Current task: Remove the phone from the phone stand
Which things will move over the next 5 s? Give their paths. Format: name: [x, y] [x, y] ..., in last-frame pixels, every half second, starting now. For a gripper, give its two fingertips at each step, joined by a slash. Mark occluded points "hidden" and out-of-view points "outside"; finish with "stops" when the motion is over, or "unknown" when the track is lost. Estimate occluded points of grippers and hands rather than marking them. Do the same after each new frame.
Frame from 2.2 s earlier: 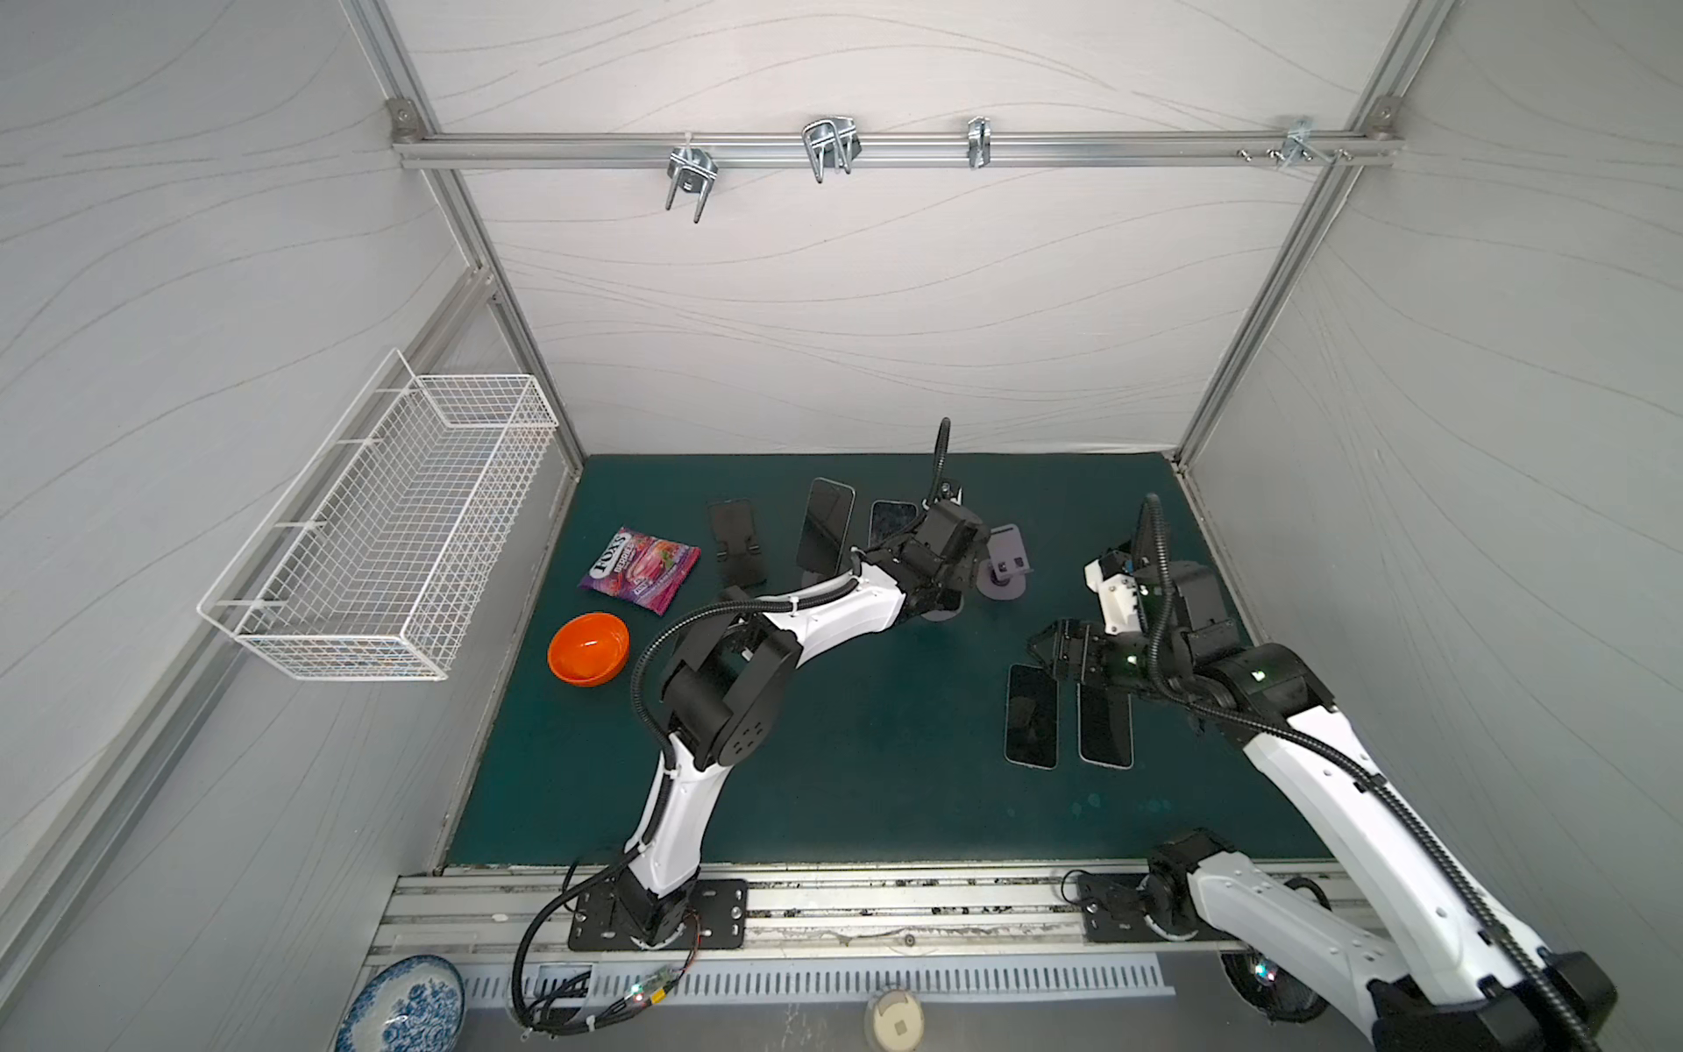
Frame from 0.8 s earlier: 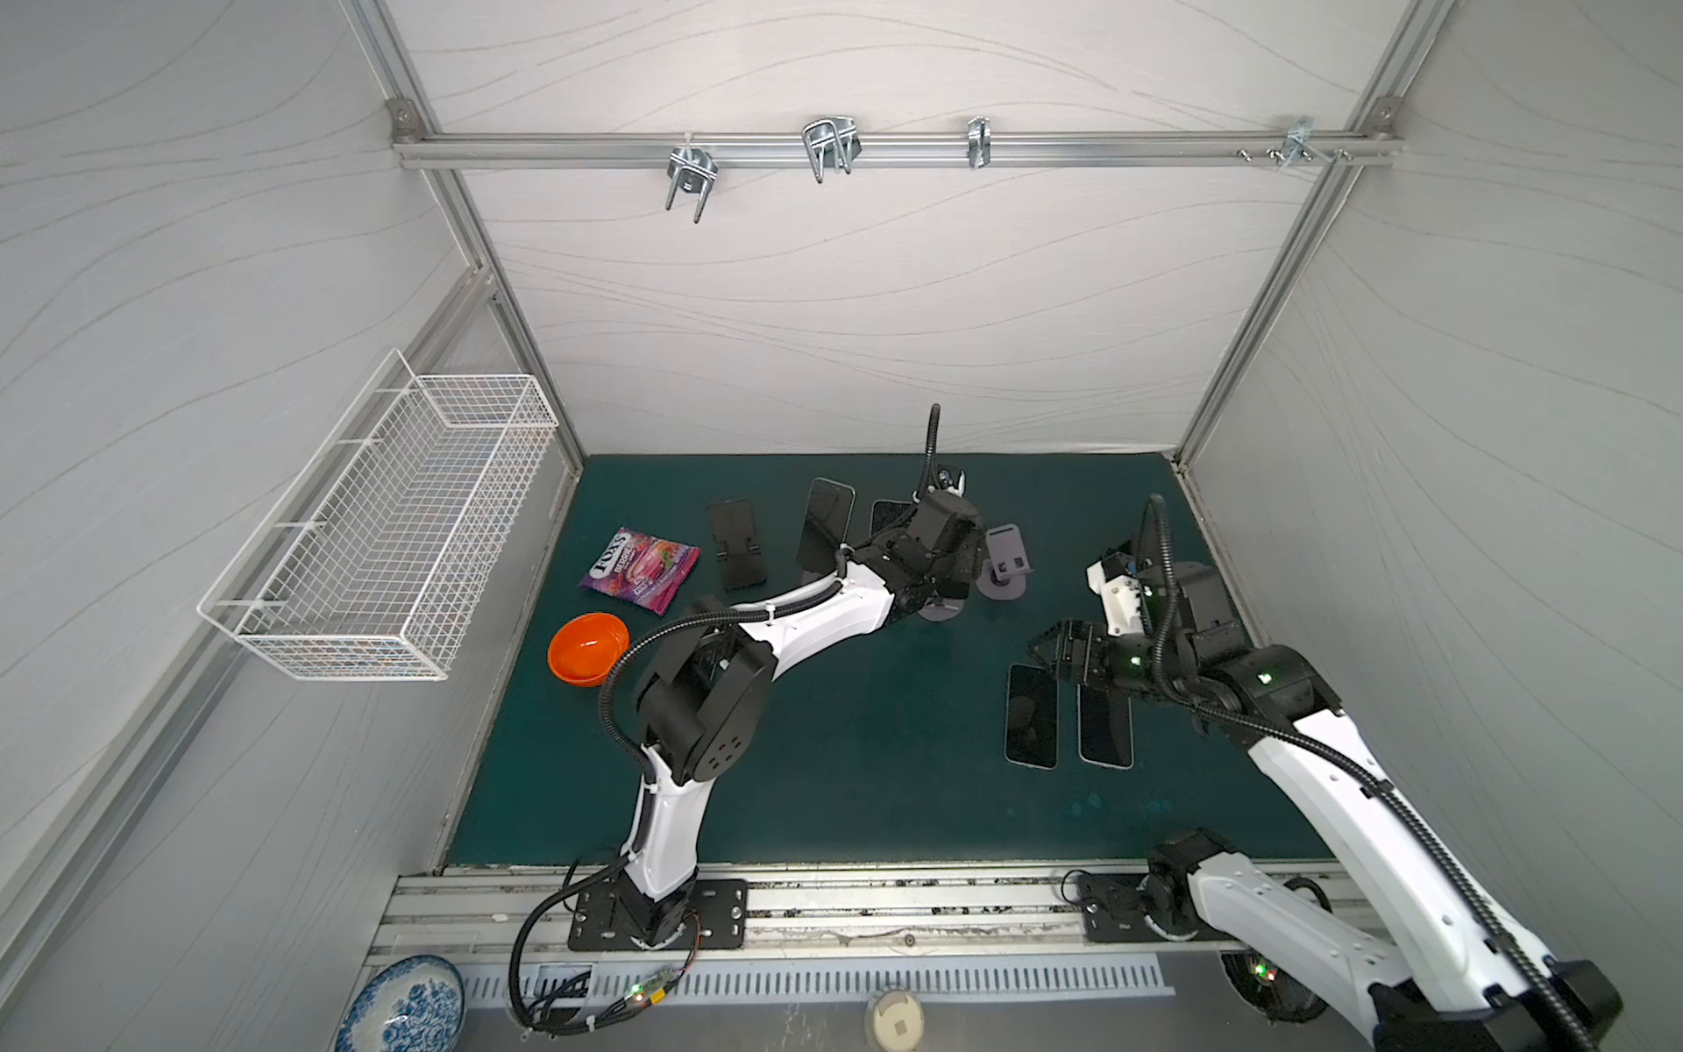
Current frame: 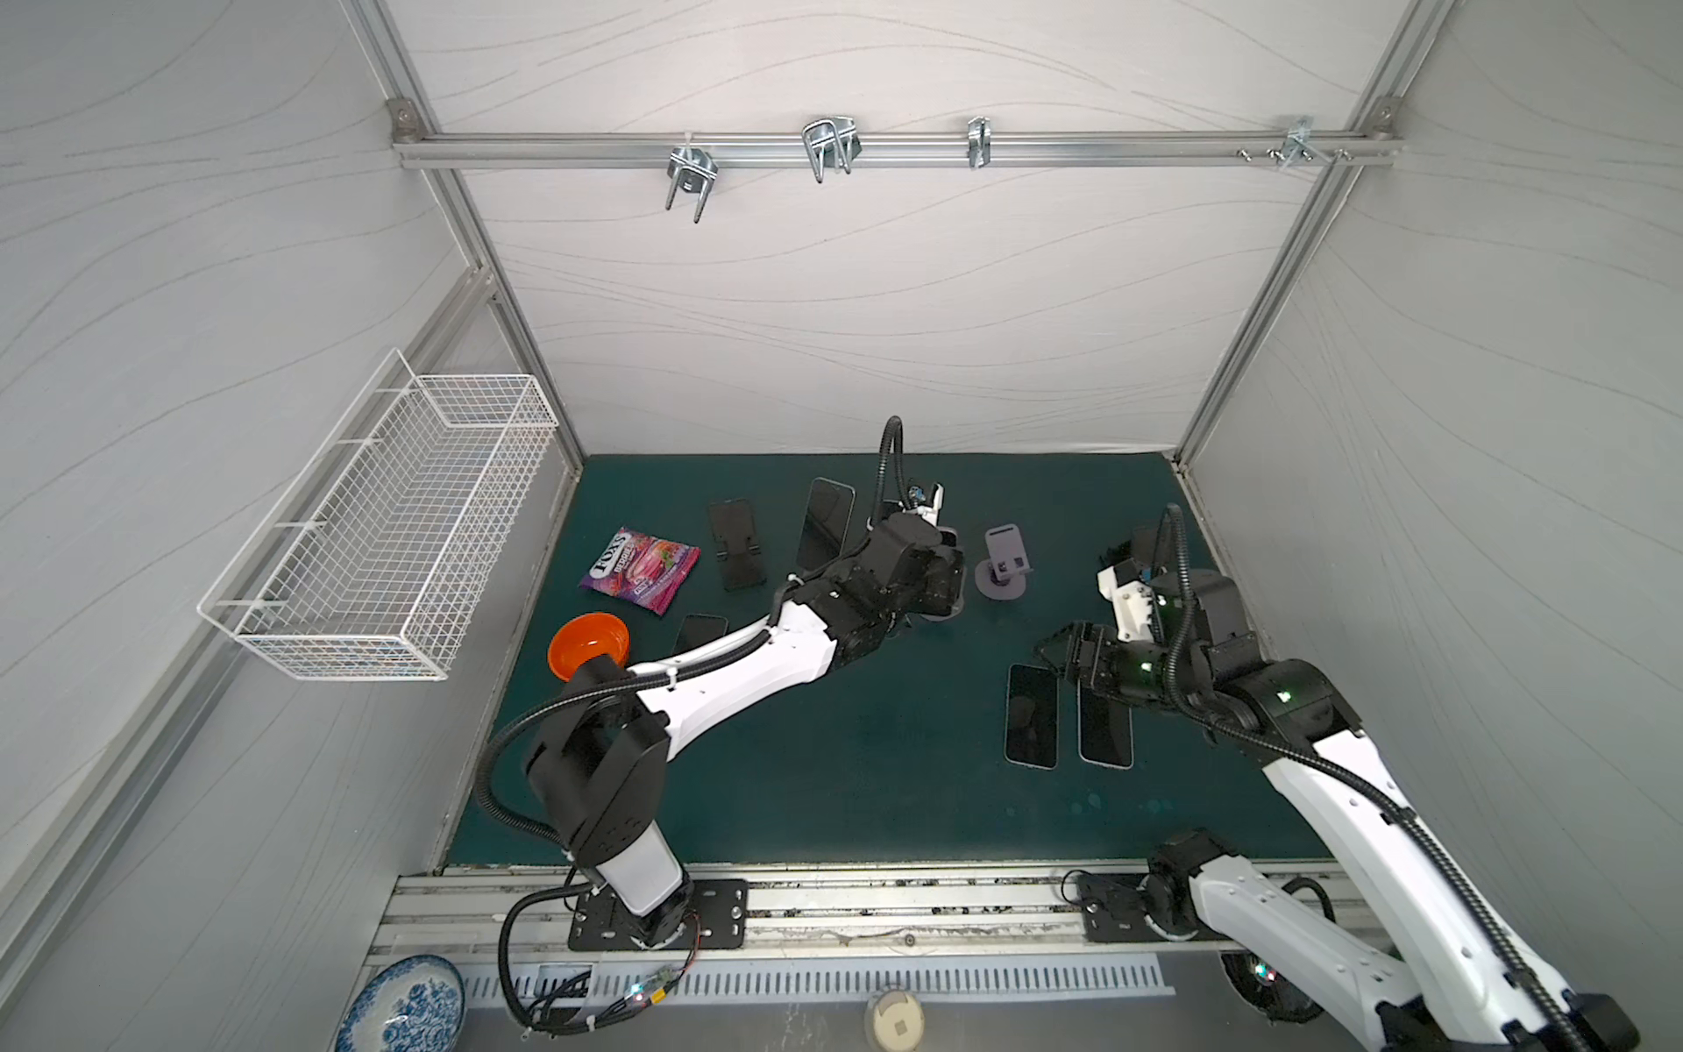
black smartphone: [936, 573] [889, 600] [842, 626] [794, 652] [774, 675] [758, 697] [750, 711] [744, 718] [756, 716] [762, 694] [764, 672]
left gripper: [913, 563]/[963, 571] [865, 589]/[914, 597] [818, 615]/[866, 623] [770, 642]/[818, 650] [751, 663]/[800, 669] [735, 683]/[786, 688] [728, 696]/[782, 700] [720, 700]/[776, 702] [732, 696]/[788, 700] [738, 675]/[792, 679] [742, 653]/[793, 656]
right gripper: [1039, 642]/[1041, 660] [993, 634]/[996, 653] [948, 626]/[950, 646] [902, 618]/[905, 639] [872, 623]/[876, 642] [849, 627]/[855, 645] [849, 630]/[854, 648] [849, 634]/[852, 652] [871, 634]/[874, 652] [885, 629]/[888, 649] [901, 622]/[904, 642]

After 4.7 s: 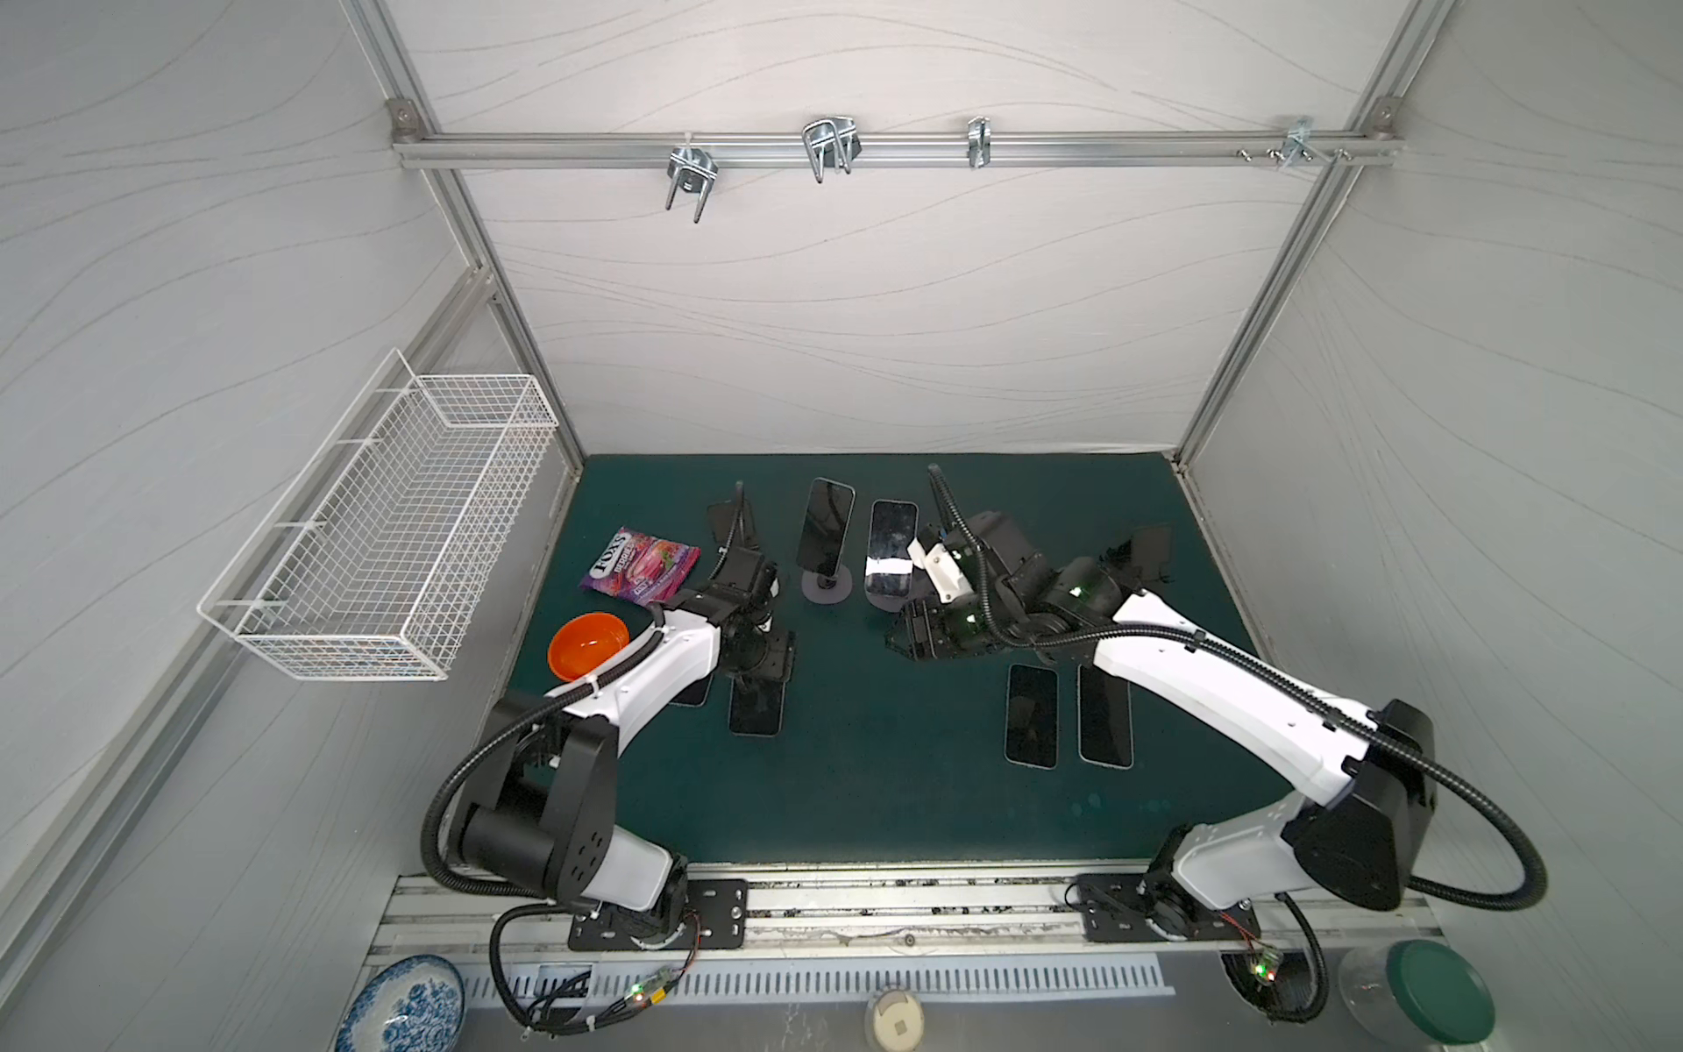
left gripper: [739, 665]/[792, 668] [744, 647]/[794, 650] [741, 650]/[791, 654] [737, 651]/[791, 657] [736, 641]/[795, 649] [741, 615]/[797, 622] [745, 652]/[798, 667] [734, 689]/[770, 721] [748, 692]/[775, 728] [749, 721]/[770, 757] [760, 719]/[779, 750]
right gripper: [889, 626]/[891, 647] [907, 621]/[910, 639] [907, 616]/[910, 634] [909, 611]/[912, 630] [916, 608]/[918, 628] [925, 608]/[928, 626] [923, 606]/[926, 625] [907, 579]/[910, 597] [897, 556]/[902, 575] [902, 542]/[907, 560] [909, 538]/[914, 558]

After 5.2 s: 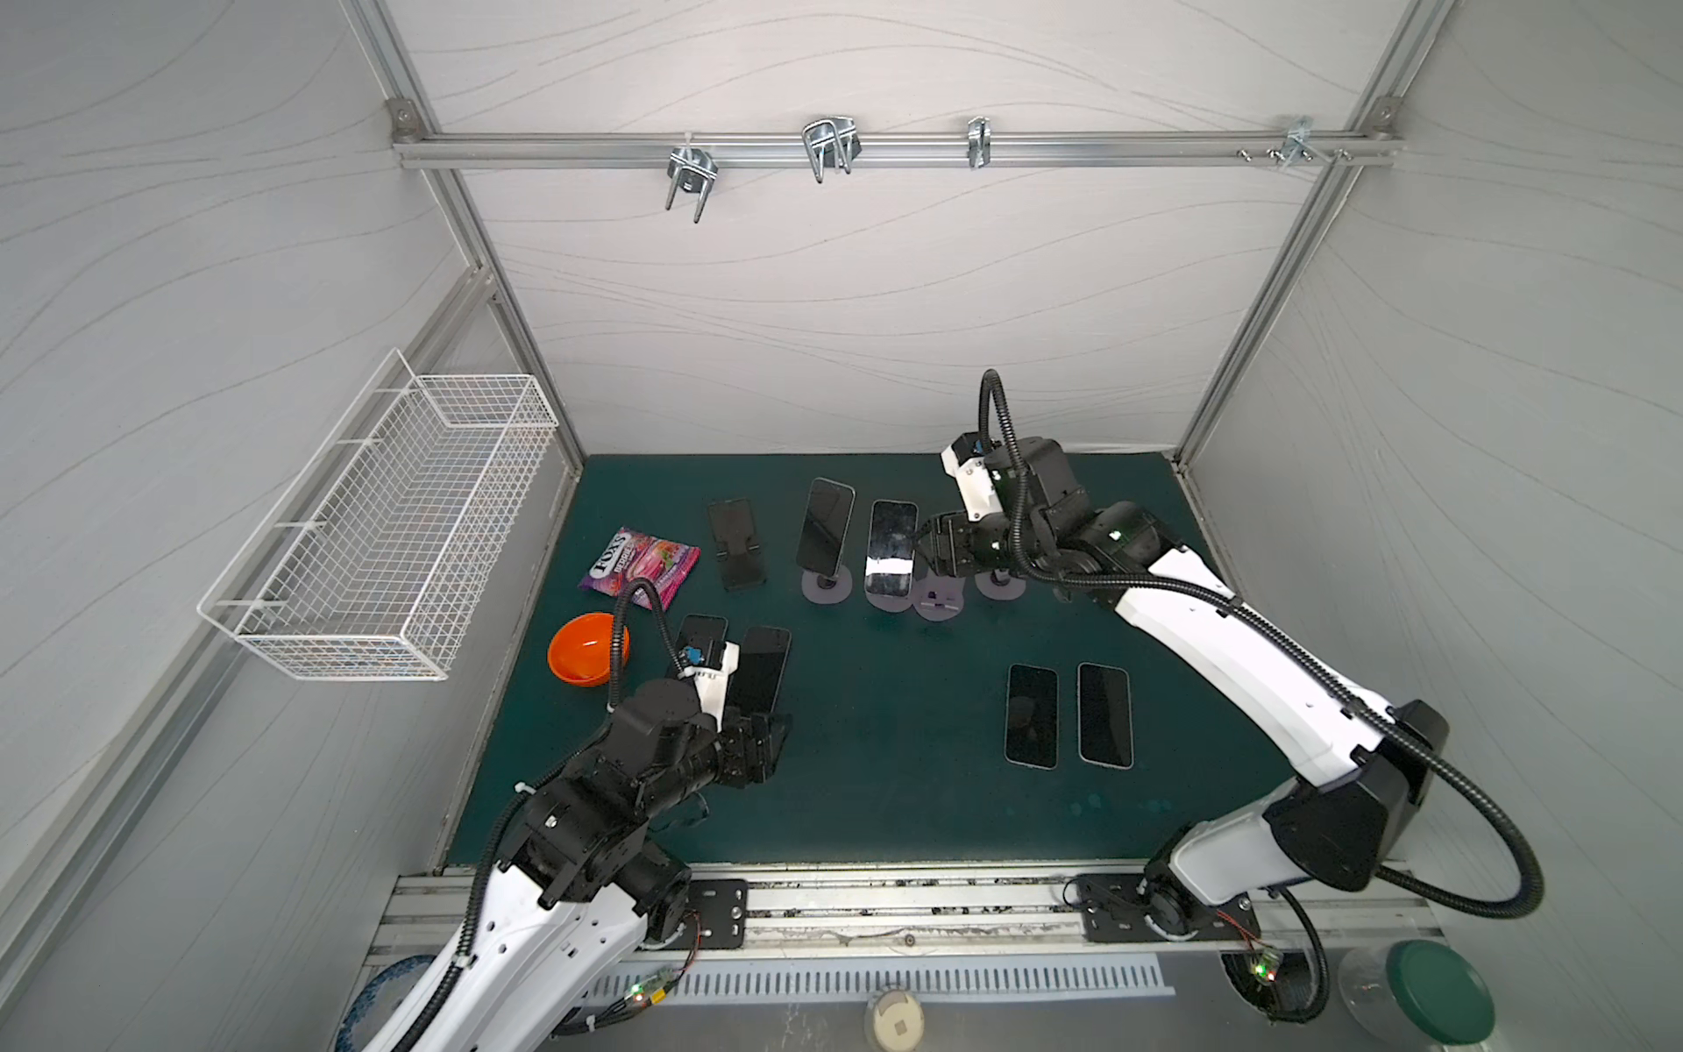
left gripper: [765, 718]/[784, 747] [786, 726]/[810, 734] [804, 732]/[825, 734] [815, 734]/[834, 732] [803, 721]/[823, 721] [794, 713]/[811, 710] stops
right gripper: [913, 537]/[918, 558] [928, 531]/[934, 558] [921, 527]/[936, 550] [907, 526]/[935, 544] [872, 538]/[917, 544] [855, 543]/[915, 544] [850, 542]/[917, 542] [851, 542]/[918, 542] [855, 543]/[917, 543] stops

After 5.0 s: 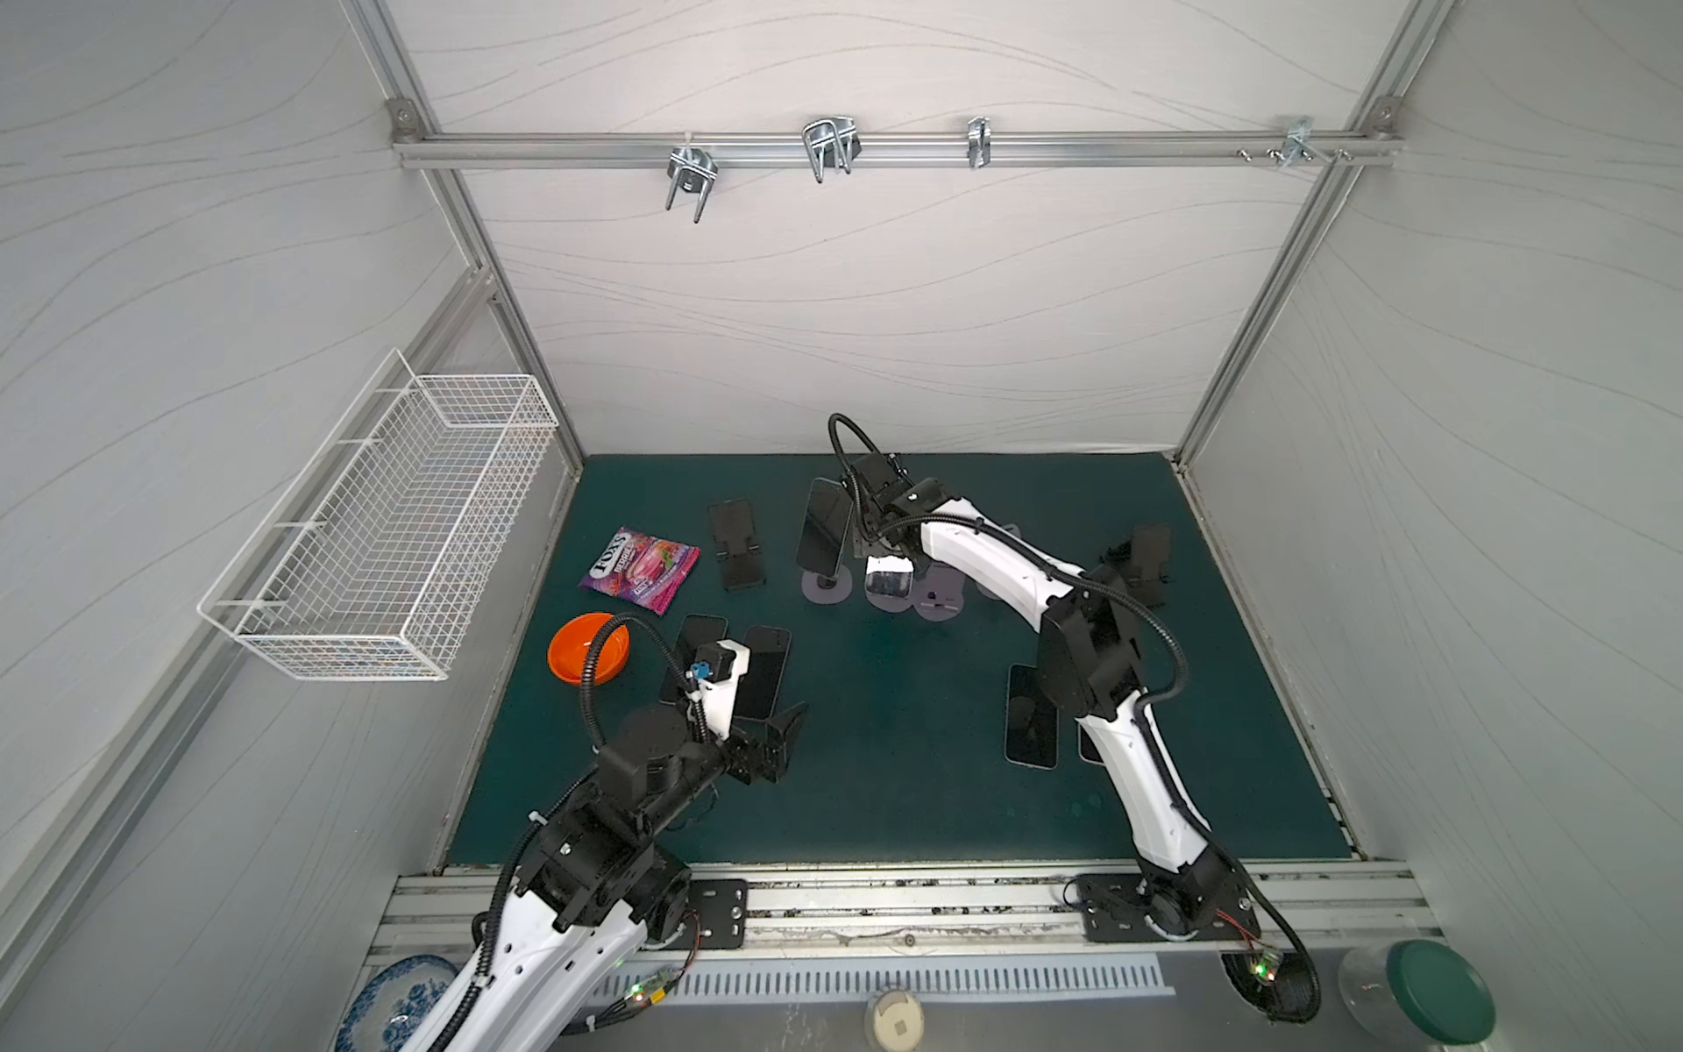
silver-edged black smartphone: [891, 547] [891, 547] [894, 547] [896, 547] [897, 545] [897, 534] [899, 529] [910, 540] [941, 579] [972, 627] [981, 670]
right gripper: [865, 544]/[915, 544] [865, 544]/[915, 544] [867, 544]/[917, 544] [870, 544]/[920, 544] [870, 542]/[921, 542] [870, 532]/[923, 532] [873, 529]/[925, 529] [883, 539]/[937, 539] [912, 574]/[968, 574] [944, 617]/[999, 617] [955, 655]/[1010, 657]

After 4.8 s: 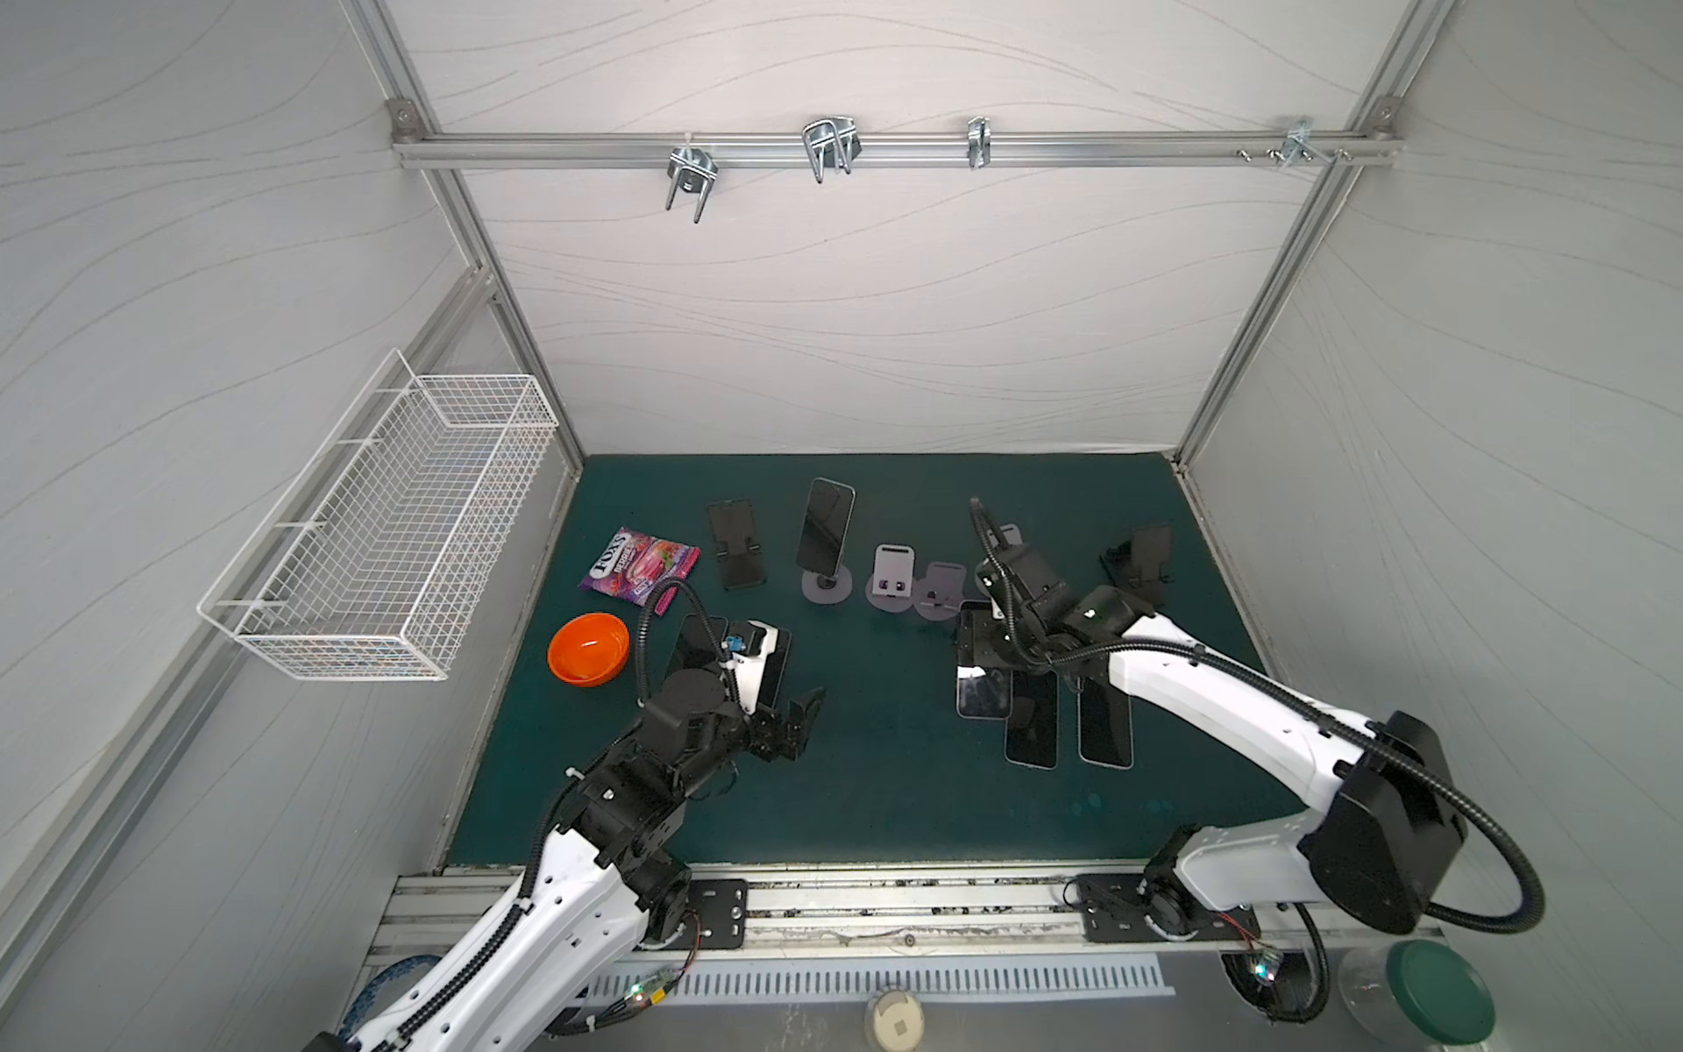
silver-edged black smartphone: [981, 660] [981, 689] [976, 694] [972, 700] stops
left gripper: [807, 697]/[826, 694] [805, 697]/[820, 694] [801, 702]/[817, 700] [798, 707]/[814, 705] [794, 713]/[810, 710] [784, 713]/[802, 710] [773, 710]/[792, 705] [781, 718]/[799, 715] [785, 724]/[803, 719] [795, 712]/[810, 711] [817, 679]/[831, 686]
right gripper: [955, 647]/[1010, 647] [955, 671]/[1010, 676] [950, 674]/[1005, 679] [946, 678]/[1001, 683] [941, 681]/[997, 686] [944, 686]/[997, 689] [941, 686]/[999, 689] [934, 684]/[1005, 689] [934, 670]/[1005, 677] [934, 633]/[992, 645] [934, 590]/[960, 612]

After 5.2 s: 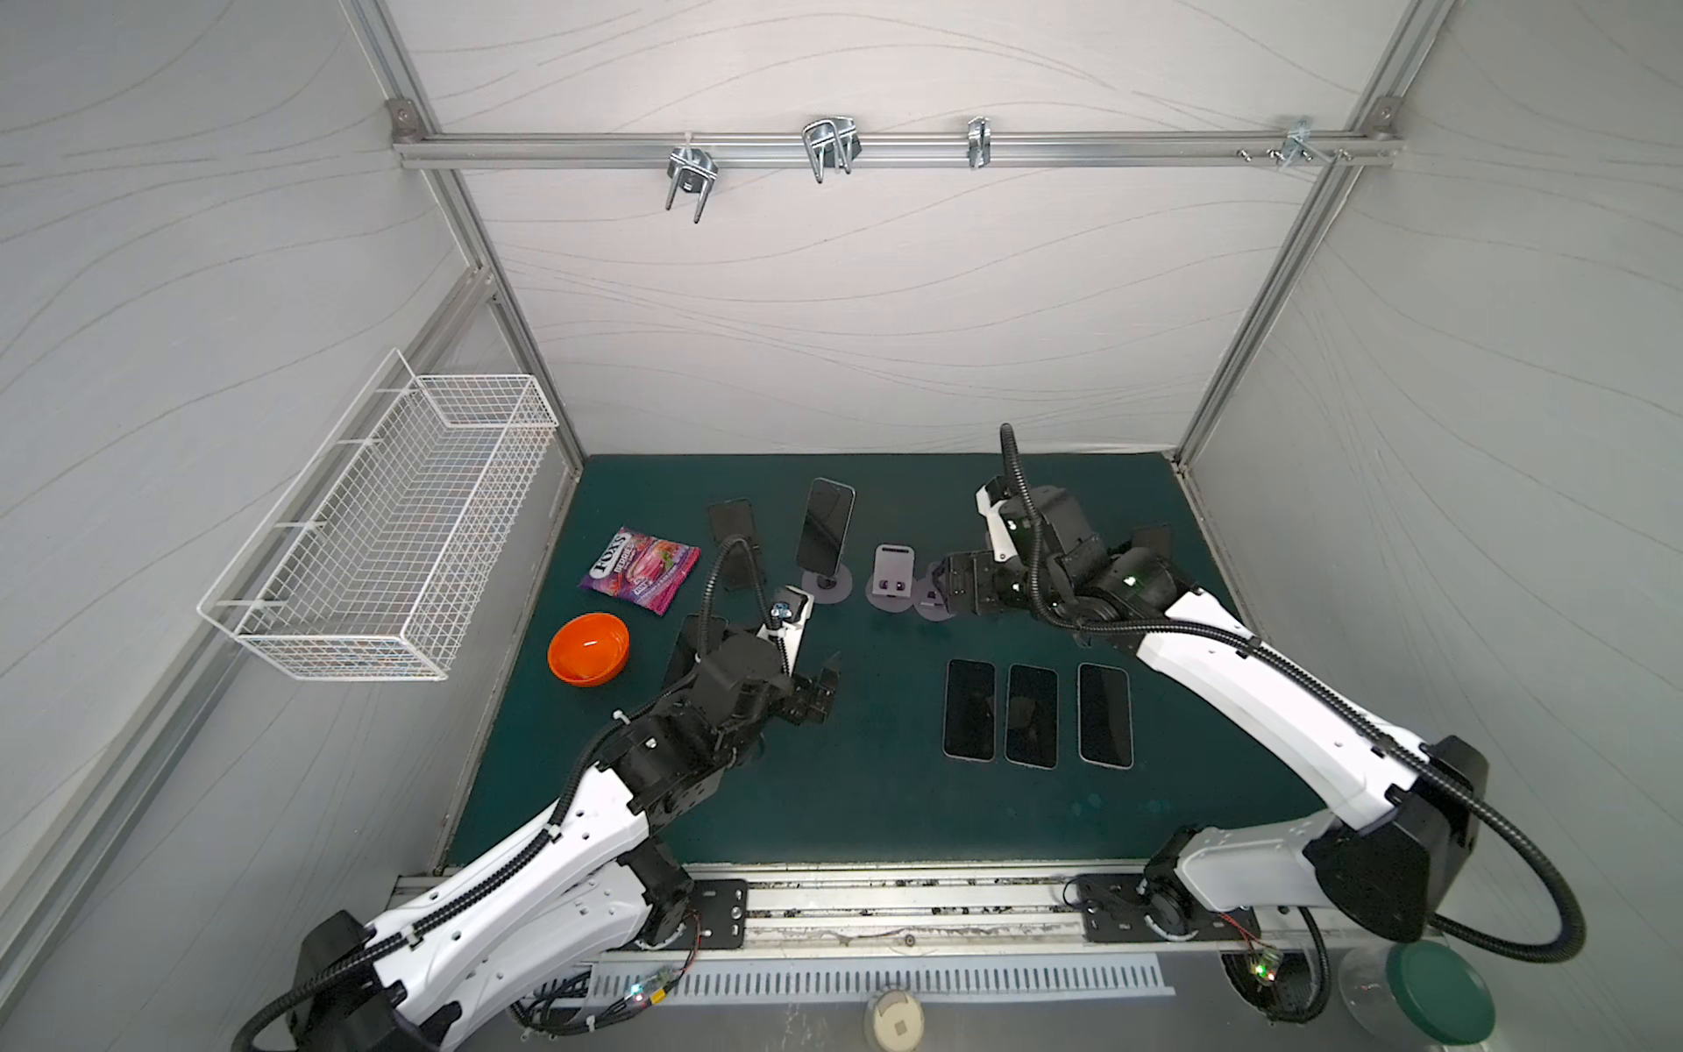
left gripper: [826, 665]/[839, 676] [808, 612]/[824, 624] [790, 565]/[810, 579] [797, 549]/[822, 564] [802, 537]/[831, 553] [806, 525]/[838, 541] [810, 513]/[844, 529] [810, 511]/[851, 522] stops
right gripper: [934, 573]/[947, 600] [920, 560]/[935, 586] [906, 553]/[924, 579] [889, 557]/[912, 583] [885, 555]/[909, 582] [885, 552]/[908, 580] [884, 550]/[907, 579] [884, 557]/[910, 586] stops

